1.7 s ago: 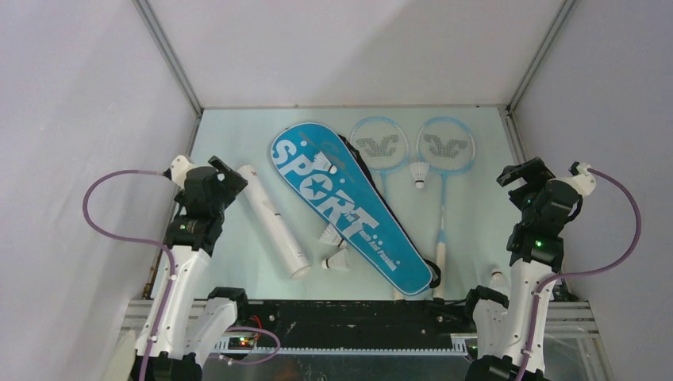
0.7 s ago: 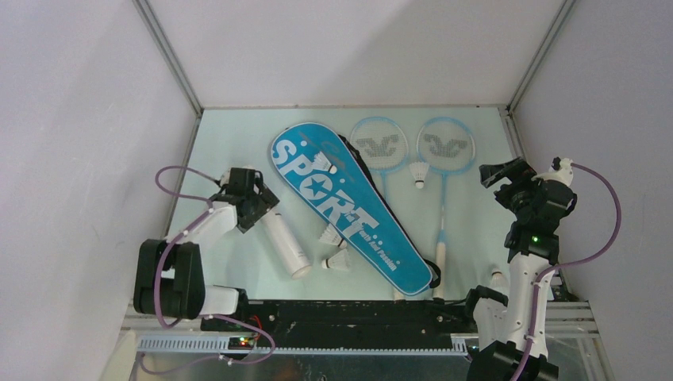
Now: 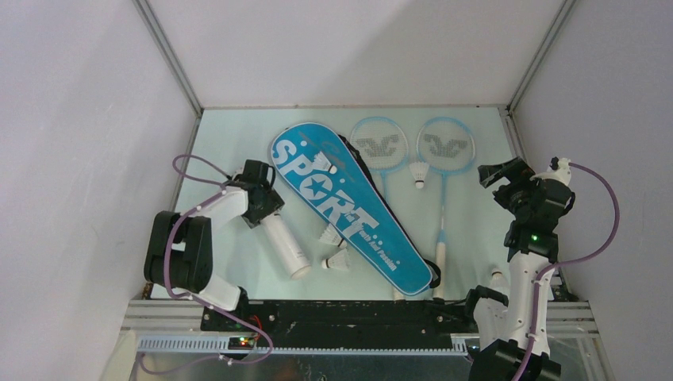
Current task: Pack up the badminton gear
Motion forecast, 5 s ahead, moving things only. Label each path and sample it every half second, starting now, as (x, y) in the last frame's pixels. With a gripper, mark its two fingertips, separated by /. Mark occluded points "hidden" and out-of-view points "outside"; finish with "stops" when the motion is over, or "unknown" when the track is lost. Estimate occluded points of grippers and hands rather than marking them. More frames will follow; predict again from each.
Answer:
white shuttlecock tube: (273, 222) (293, 208) (312, 193) (321, 195) (322, 207) (321, 213) (319, 213) (320, 214) (303, 202) (276, 183) (265, 176)
clear round tube lid: (301, 273) (326, 234) (352, 195) (366, 191) (370, 210) (370, 218) (369, 221) (379, 228) (379, 238) (370, 248) (365, 261)
robot's left gripper: (260, 222)/(278, 208) (234, 181)/(251, 168) (283, 145)/(303, 159) (312, 192)/(315, 215) (314, 199)/(315, 222) (312, 199)/(314, 222) (311, 200)/(313, 222) (312, 201)/(314, 223) (312, 189)/(317, 212) (284, 178)/(303, 193) (258, 174)/(280, 180)
robot's right gripper: (481, 167)/(501, 185) (472, 166)/(492, 181) (422, 182)/(444, 175) (382, 237)/(388, 202) (373, 248)/(372, 217) (363, 241)/(363, 230) (362, 232)/(362, 232) (380, 246)/(380, 246) (389, 205)/(389, 205) (390, 201)/(390, 201) (360, 279)/(360, 279)

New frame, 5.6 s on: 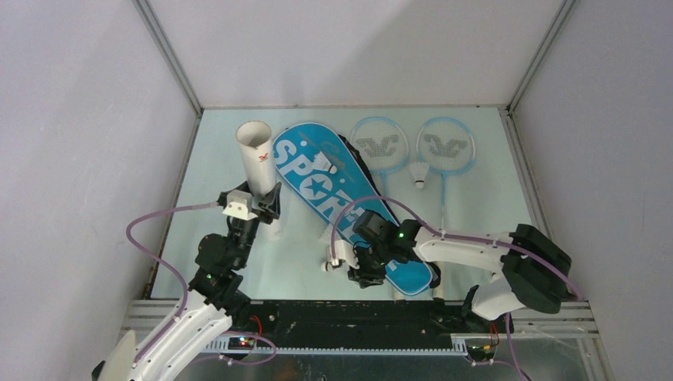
white shuttlecock tube: (262, 177) (260, 179) (266, 181) (272, 184) (277, 188) (285, 194) (302, 203) (316, 213) (317, 214) (316, 212) (314, 209)
white shuttlecock: (335, 266) (335, 269) (333, 264) (331, 260) (331, 261) (331, 263) (358, 232) (382, 228) (377, 228) (366, 224) (356, 221)
robot's left gripper: (257, 176)/(279, 181) (256, 177)/(278, 183) (261, 179)/(283, 186) (267, 182)/(288, 190) (271, 186)/(291, 195) (276, 189)/(295, 199) (296, 196)/(308, 215) (309, 204)/(315, 225) (312, 192)/(315, 213) stops
robot's right gripper: (361, 287)/(359, 276) (348, 280)/(346, 259) (345, 262)/(344, 239) (337, 263)/(334, 244) (334, 265)/(331, 249) (333, 259)/(333, 259) (367, 214)/(367, 214) (397, 221)/(397, 221) (385, 226)/(385, 226) (369, 223)/(369, 223) (357, 219)/(357, 219)

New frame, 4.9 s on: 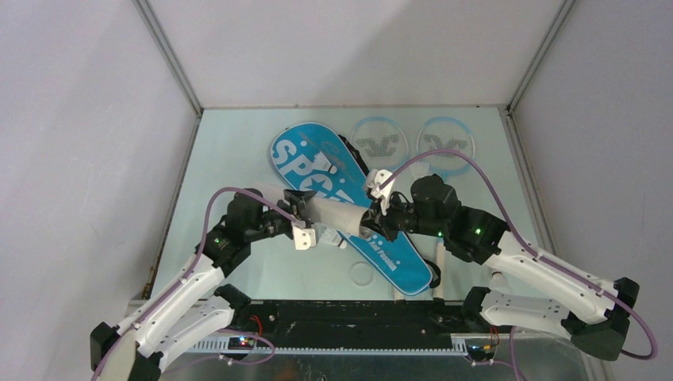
white shuttlecock tube: (314, 209) (316, 207) (318, 209) (284, 191) (249, 179) (247, 187) (251, 191) (255, 191) (261, 190) (307, 202) (311, 204)
white shuttlecock: (333, 238) (333, 238) (333, 238) (333, 238) (333, 238) (333, 238) (338, 242) (340, 237) (347, 220) (355, 147) (343, 156)
robot's left gripper: (317, 195)/(319, 217) (317, 193)/(321, 215) (320, 198)/(324, 219) (288, 178)/(307, 194) (249, 176)/(269, 178) (248, 189)/(269, 188) (251, 190)/(272, 191) (252, 190)/(273, 192) (264, 189)/(285, 193) (305, 200)/(319, 215) (310, 203)/(323, 220)
robot's right gripper: (358, 220)/(358, 220) (357, 217)/(362, 207) (371, 220)/(380, 202) (395, 198)/(423, 170) (355, 243)/(356, 211) (338, 249)/(323, 227) (333, 249)/(325, 239) (332, 245)/(332, 245) (336, 208)/(336, 208) (349, 145)/(349, 145) (336, 157)/(336, 157)

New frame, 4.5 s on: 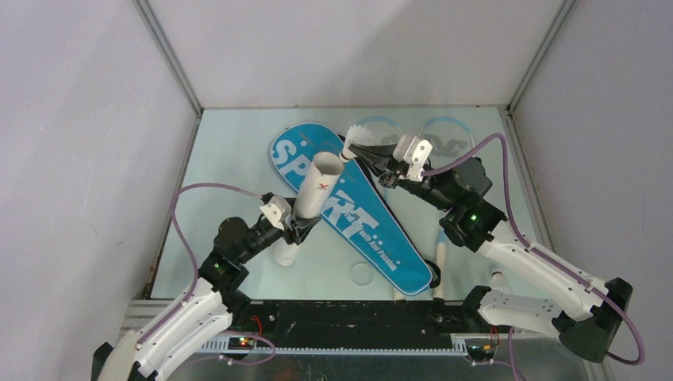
white shuttlecock tube: (310, 203) (311, 204) (313, 206) (314, 208) (313, 207) (297, 190) (288, 186) (281, 188) (278, 190) (279, 192) (291, 196)
white shuttlecock: (355, 142) (342, 157) (334, 170) (333, 177) (331, 177) (303, 154) (287, 146) (277, 147) (273, 148) (277, 149) (297, 155)
white shuttlecock: hidden hidden hidden hidden hidden (419, 174) (419, 174) (419, 174) (419, 175) (420, 171) (400, 140)
robot's left gripper: (306, 200)/(320, 216) (310, 203)/(322, 220) (309, 202)/(322, 220) (310, 205)/(322, 223) (309, 204)/(321, 221) (292, 185)/(309, 198) (283, 184)/(302, 194) (277, 187)/(296, 196) (275, 188)/(294, 196) (276, 190)/(295, 199) (289, 194)/(306, 206)
robot's right gripper: (349, 145)/(349, 145) (336, 158)/(336, 158) (326, 177)/(327, 172) (327, 190)/(337, 153) (348, 170)/(367, 129) (387, 137)/(414, 113) (404, 145)/(427, 132) (404, 159)/(422, 150) (407, 166)/(418, 160) (413, 167)/(413, 167) (390, 128)/(390, 128)

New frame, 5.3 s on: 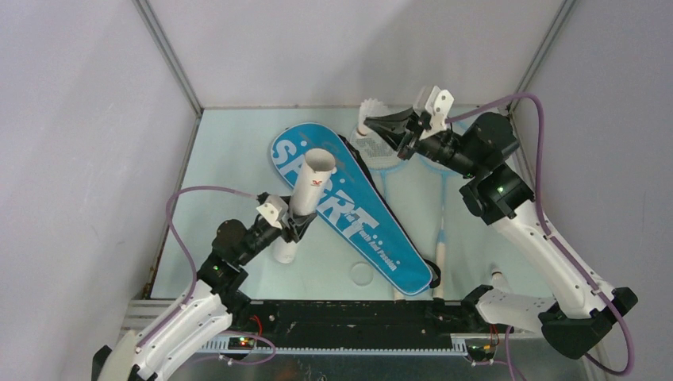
white shuttlecock tube: (305, 200) (310, 203) (309, 200) (308, 201) (301, 195) (283, 193) (282, 196) (283, 197) stops
white shuttlecock: (370, 116) (338, 147) (324, 166) (320, 170) (311, 163) (287, 158) (286, 159) (288, 160) stops
white shuttlecock: (325, 163) hidden hidden (325, 163) (325, 163) (325, 163) (325, 163) (326, 164) (329, 167) (331, 169) (338, 167)
robot's left gripper: (301, 197)/(316, 212) (307, 200)/(320, 217) (306, 197)/(320, 215) (306, 198)/(319, 215) (295, 194)/(311, 208) (275, 190)/(294, 201) (278, 194)/(297, 205) stops
robot's right gripper: (365, 119)/(365, 119) (337, 152)/(337, 152) (320, 172)/(320, 172) (315, 183)/(317, 165) (341, 177)/(353, 130) (338, 105)/(369, 98) (307, 132)/(331, 130) (315, 155)/(333, 154) (322, 157)/(332, 155) (323, 160)/(332, 158) (334, 157)/(334, 157)

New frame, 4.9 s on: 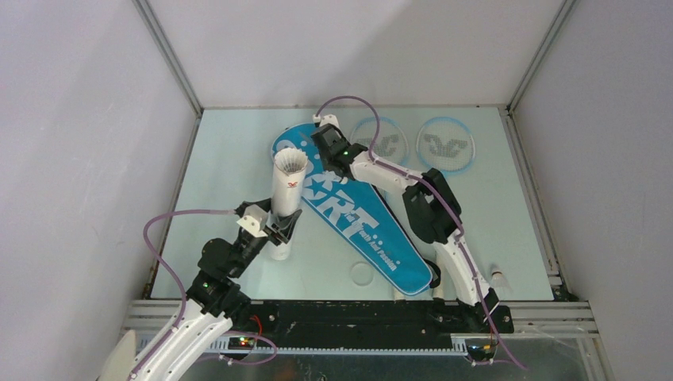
white shuttlecock tube: (286, 199) (292, 201) (313, 205) (316, 205) (315, 205) (314, 204) (306, 197) (296, 187) (291, 185) (286, 183) (282, 182)
white shuttlecock: (290, 162) (299, 164) (332, 176) hidden hidden hidden hidden hidden hidden hidden hidden
white shuttlecock: (335, 174) (350, 142) (341, 136) (334, 171) (326, 176) (323, 178) (308, 167) (291, 155) (284, 151) (278, 148) (273, 145)
robot's left gripper: (282, 196)/(300, 208) (290, 199)/(307, 213) (310, 203)/(323, 220) (312, 198)/(325, 217) (314, 197)/(326, 217) (314, 197)/(326, 216) (314, 196)/(326, 215) (297, 184)/(313, 199) (283, 181)/(302, 191) stops
robot's right gripper: (332, 160)/(332, 160) (357, 115)/(357, 115) (338, 110)/(338, 110) (324, 152)/(324, 152) (316, 157)/(316, 157) (314, 163)/(320, 148) (326, 156)/(344, 123) (405, 128)/(437, 125) (498, 187)/(524, 210) (497, 214)/(520, 240) (489, 205)/(513, 227)

